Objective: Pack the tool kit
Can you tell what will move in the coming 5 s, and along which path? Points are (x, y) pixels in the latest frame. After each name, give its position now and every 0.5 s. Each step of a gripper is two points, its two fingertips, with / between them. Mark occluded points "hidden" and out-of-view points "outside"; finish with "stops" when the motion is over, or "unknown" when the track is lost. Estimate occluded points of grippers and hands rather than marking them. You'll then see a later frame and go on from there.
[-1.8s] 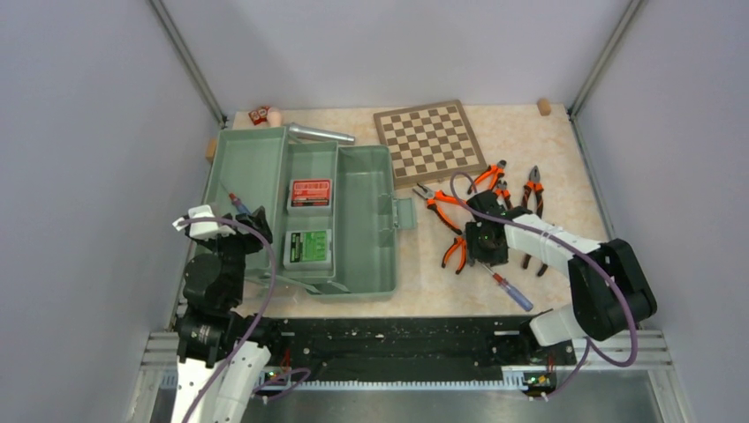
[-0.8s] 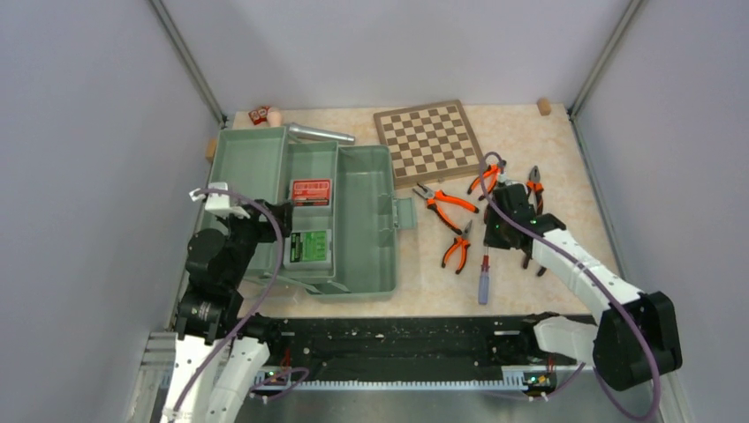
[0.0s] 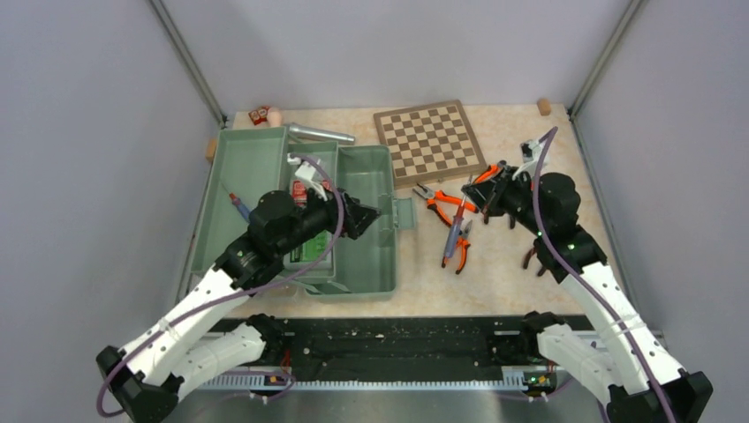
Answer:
screwdriver with blue and red handle: (455, 227) (441, 221) (427, 215) (374, 211) (311, 208) (254, 205) hidden (247, 210) (246, 208) (245, 205) (243, 202)
small orange needle-nose pliers: (458, 249) (458, 249) (458, 249) (458, 249) (458, 249) (458, 249) (458, 249) (458, 249) (459, 245) (462, 237) (455, 221)
robot's left gripper: (359, 202)/(380, 210) (424, 217)/(446, 229) (434, 218)/(437, 219) (343, 187)/(350, 187) (246, 184)/(254, 181) (251, 199)/(258, 196) (235, 210)/(244, 206) (234, 202)/(261, 191) (242, 212)/(275, 204) (218, 220)/(253, 208) (214, 222)/(249, 208)
robot's right gripper: (466, 186)/(466, 186) (450, 179)/(450, 179) (446, 177)/(447, 177) (450, 180)/(468, 180) (452, 188)/(474, 189) (452, 192)/(474, 193) (450, 199)/(473, 201) (454, 238)/(476, 241) (460, 253)/(477, 255) (468, 255)/(469, 255) (463, 223)/(464, 223)

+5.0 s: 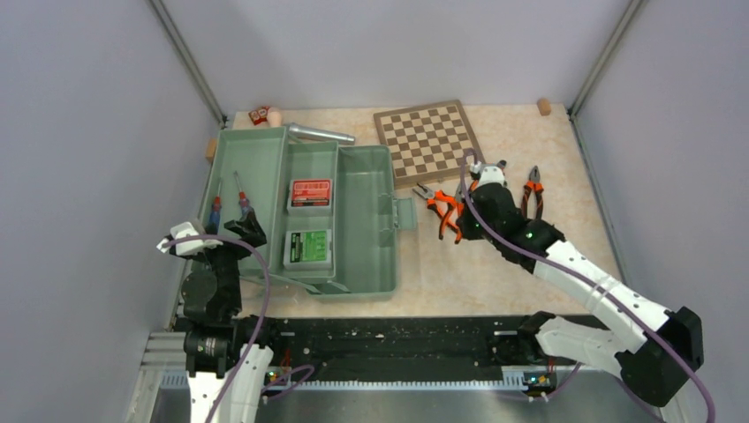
small orange needle-nose pliers: (452, 219) (385, 225) (357, 249) (356, 261) stops
large orange combination pliers: (444, 206) (444, 206) (444, 206) (444, 206) (444, 206) (444, 206) (444, 206) (444, 207) (445, 196) (412, 194) (368, 202)
robot's right gripper: (461, 221)/(462, 221) (388, 230)/(389, 230) (361, 250)/(361, 250) (357, 268)/(364, 266) (355, 234)/(375, 226) (435, 195)/(459, 190) (434, 211)/(447, 207) (438, 214)/(441, 213) (446, 204)/(448, 204) (405, 199)/(407, 199) (357, 206)/(359, 206)

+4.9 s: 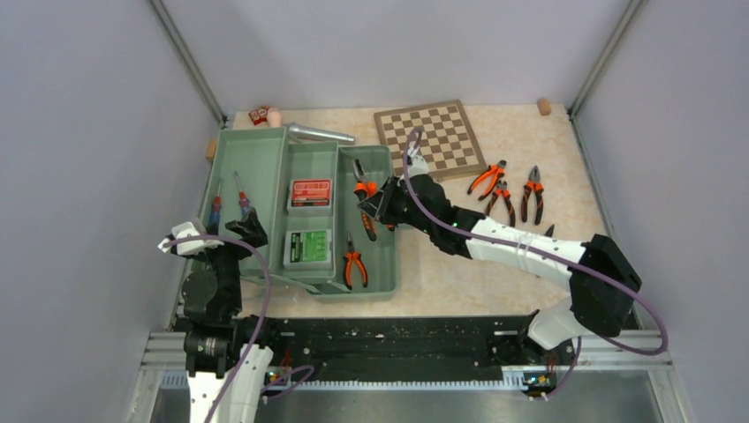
large orange combination pliers: (370, 201) (357, 211) (358, 209) (358, 209) (361, 215) stops
black and orange cutting pliers: (500, 202) (500, 202) (500, 202) (500, 202) (500, 202) (500, 202) (500, 202) (500, 202) (502, 205) (496, 194) (444, 186)
robot's right gripper: (360, 205)/(362, 205) (343, 214)/(345, 215) (349, 205)/(351, 206) (348, 213)/(350, 214) (345, 208)/(353, 208) (350, 180)/(370, 179) (470, 167)/(492, 174) (486, 200)/(498, 203) (490, 209)/(493, 210) (500, 193)/(502, 194) (433, 199)/(435, 199)

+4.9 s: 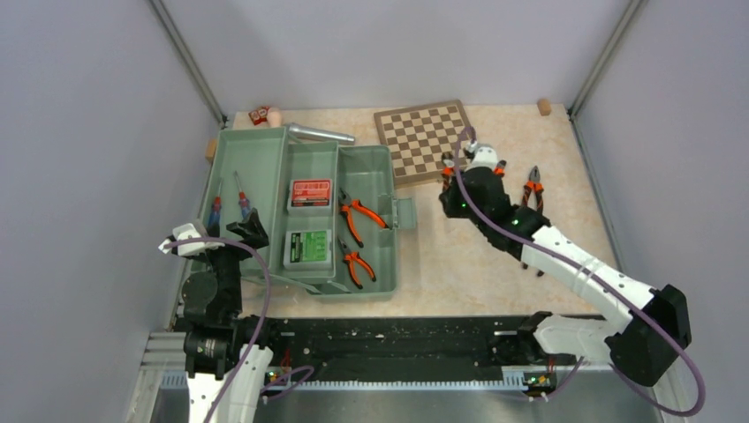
black and orange cutting pliers: (452, 181) (388, 219) (356, 238) (359, 248) (362, 256) stops
orange diagonal cutters: (488, 180) (488, 180) (488, 180) (488, 180) (488, 180) (488, 180) (488, 180) (481, 177) (462, 170) (442, 162) (397, 167)
robot's right gripper: (444, 195)/(447, 195) (365, 243)/(367, 242) (350, 250)/(352, 249) (350, 256)/(353, 255) (345, 257)/(360, 252) (439, 175)/(461, 181) (490, 188)/(509, 197) (491, 188)/(502, 193) (502, 198)/(504, 199) (479, 174)/(481, 174) (402, 171)/(404, 170)

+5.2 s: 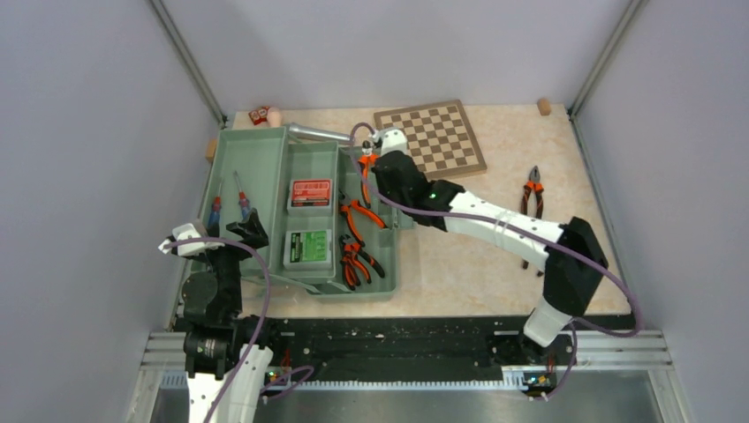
orange diagonal cutters: (371, 174) (355, 200) (358, 206) stops
black and orange combination pliers: (532, 195) (532, 195) (532, 195) (532, 195) (532, 195) (532, 195) (520, 189) (501, 180) (459, 174) (409, 169) (371, 186)
robot's right gripper: (382, 181)/(384, 180) (360, 201)/(362, 200) (358, 206)/(370, 202) (406, 161)/(426, 160) (515, 187)/(533, 195) (522, 206)/(532, 212) (521, 207)/(524, 209) (491, 191)/(494, 192) (436, 173)/(440, 172) (397, 153)/(401, 152) (356, 174)/(360, 172)

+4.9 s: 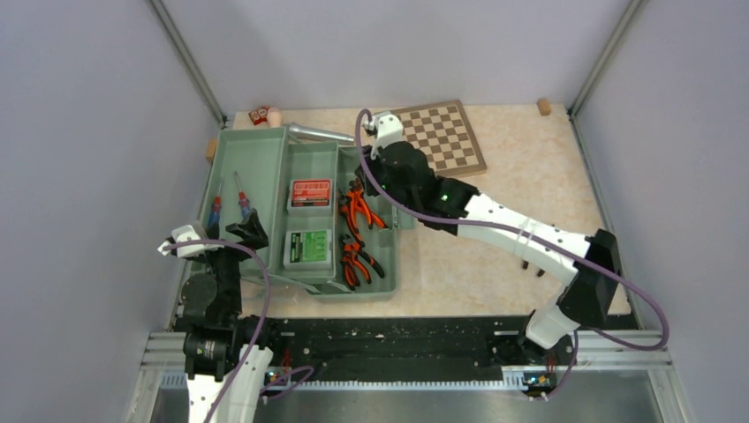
black and orange combination pliers: (373, 179) (364, 214) hidden (371, 254) stops
black and orange long-nose pliers: (540, 251) (540, 251) (540, 251) (540, 251) (540, 251) (540, 251) (521, 243) (469, 222) (417, 200) (386, 208) (362, 226)
robot's right gripper: (357, 169)/(361, 167) (350, 206)/(354, 204) (337, 245)/(348, 239) (371, 220)/(395, 212) (491, 213)/(518, 220) (528, 238)/(545, 250) (532, 250)/(534, 251) (505, 224)/(507, 225) (425, 192)/(427, 192) (358, 226)/(359, 226) (341, 225)/(357, 224)

